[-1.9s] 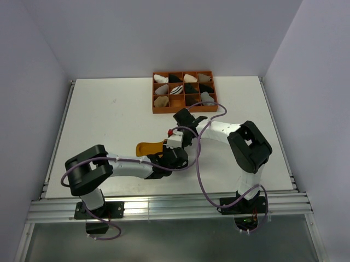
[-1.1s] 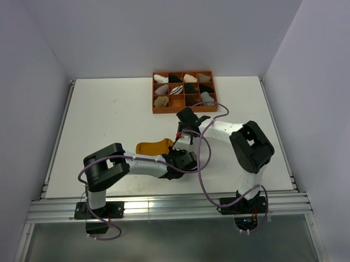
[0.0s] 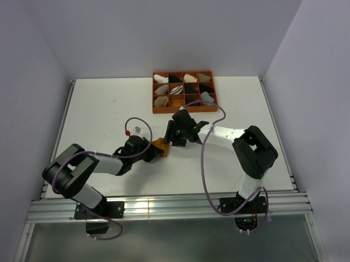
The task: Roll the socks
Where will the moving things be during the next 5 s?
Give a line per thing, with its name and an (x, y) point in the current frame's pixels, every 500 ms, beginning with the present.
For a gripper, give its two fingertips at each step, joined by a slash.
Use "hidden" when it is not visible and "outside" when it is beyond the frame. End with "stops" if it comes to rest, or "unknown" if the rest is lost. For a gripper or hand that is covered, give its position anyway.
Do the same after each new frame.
robot's left gripper: (163, 151)/(163, 151) (164, 152)/(164, 152) (164, 153)/(165, 152) (166, 151)/(173, 149) (170, 153)/(176, 154) (174, 152)/(174, 152) (162, 152)/(162, 152) (163, 152)/(163, 152) (164, 153)/(164, 153) (163, 154)/(165, 152) (167, 150)/(175, 150)
robot's right gripper: (163, 142)/(172, 144) (162, 144)/(170, 147) (166, 146)/(167, 146) (172, 146)/(173, 146) (174, 147)/(175, 148) (176, 145)/(177, 146) (169, 135)/(179, 138) (164, 140)/(174, 143) (162, 144)/(170, 147) (167, 145)/(167, 146) (173, 145)/(175, 145)

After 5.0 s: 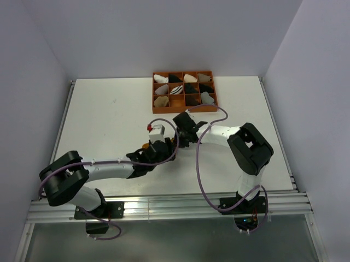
mustard orange sock: (159, 150) (161, 149) (163, 149) (163, 148) (161, 150) (162, 150) (162, 150) (164, 149) (165, 149) (167, 149) (167, 147)
robot's left gripper: (167, 150)/(175, 150) (169, 151)/(176, 152) (172, 150)/(178, 151) (176, 151)/(176, 151) (161, 154)/(161, 154) (164, 154)/(164, 154) (167, 153)/(167, 153) (170, 152)/(170, 152) (170, 152)/(171, 151) (161, 152)/(169, 151) (157, 145)/(161, 144)
robot's right gripper: (173, 145)/(175, 145) (174, 146)/(176, 146) (176, 145)/(178, 146) (177, 144)/(178, 145) (169, 138)/(178, 141) (164, 143)/(174, 146) (164, 145)/(175, 148) (166, 144)/(174, 146) (172, 145)/(173, 145) (175, 145)/(177, 146) (176, 146)/(178, 146)

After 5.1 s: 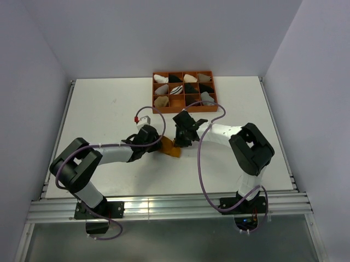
mustard orange sock: (167, 146) (166, 148) (165, 147) (165, 147) (165, 148) (165, 148) (165, 148) (164, 147) (160, 144) stops
robot's left gripper: (157, 144)/(161, 143) (159, 151)/(167, 150) (173, 147)/(182, 149) (174, 146)/(183, 147) (172, 153)/(181, 154) (172, 151)/(180, 152) (173, 151)/(180, 152) (175, 151)/(175, 151) (162, 149)/(162, 149) (164, 148)/(164, 148) (166, 149)/(166, 149)
robot's right gripper: (176, 146)/(178, 146) (175, 146)/(177, 146) (175, 146)/(177, 146) (176, 145)/(178, 146) (174, 145)/(176, 146) (174, 145)/(176, 146) (174, 145)/(176, 146) (173, 144)/(175, 145) (166, 139)/(175, 141) (164, 136)/(174, 139) (162, 140)/(172, 142)

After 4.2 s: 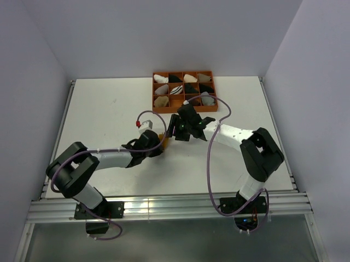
robot's left gripper: (163, 148)/(163, 148) (165, 149)/(166, 149) (166, 150)/(166, 150) (166, 150)/(166, 150) (162, 151)/(165, 149) (161, 148)/(169, 148) (164, 145)/(171, 145) (167, 142)/(169, 142) (168, 145)/(168, 145) (163, 144)/(163, 144) (164, 144)/(164, 144)
robot's right gripper: (166, 136)/(175, 138) (162, 137)/(171, 139) (161, 138)/(171, 141) (167, 140)/(169, 140) (168, 140)/(168, 140) (168, 140)/(169, 140) (168, 141)/(169, 141) (169, 140)/(170, 140) (165, 140)/(172, 142) (163, 133)/(174, 136) (164, 141)/(174, 146)

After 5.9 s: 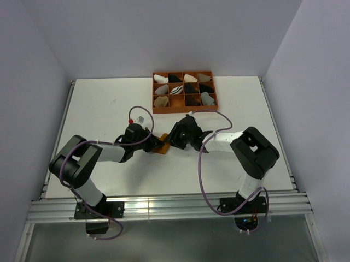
robot's left gripper: (164, 144)/(164, 144) (164, 144)/(164, 144) (163, 143)/(163, 143) (158, 148)/(163, 146) (162, 149)/(169, 148) (166, 149)/(174, 149) (172, 149)/(172, 149) (158, 152)/(158, 152) (156, 153)/(156, 153) (159, 152)/(159, 152) (159, 151)/(160, 151)
robot's right gripper: (165, 140)/(171, 143) (162, 139)/(168, 143) (162, 140)/(163, 140) (164, 140)/(165, 141) (169, 142)/(170, 142) (171, 143)/(173, 143) (172, 142)/(174, 142) (166, 138)/(176, 141) (159, 142)/(169, 145) (157, 145)/(166, 147) (162, 145)/(162, 145)

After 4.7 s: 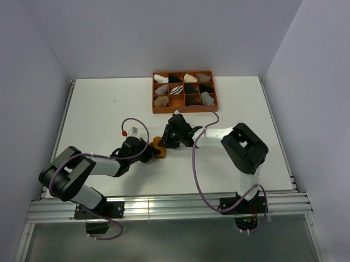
robot's left gripper: (160, 152)/(160, 152) (155, 154)/(161, 151) (160, 150)/(170, 149) (161, 150)/(168, 150) (163, 151)/(163, 151) (155, 150)/(155, 150) (156, 151)/(156, 151) (156, 151)/(156, 151) (154, 152)/(160, 149) (159, 148)/(167, 147) (164, 148)/(164, 148)
robot's right gripper: (160, 144)/(163, 145) (163, 144)/(164, 144) (163, 145)/(165, 145) (164, 145)/(166, 145) (161, 145)/(168, 146) (157, 135)/(167, 138) (154, 144)/(162, 146) (157, 145)/(158, 146) (161, 144)/(163, 144) stops

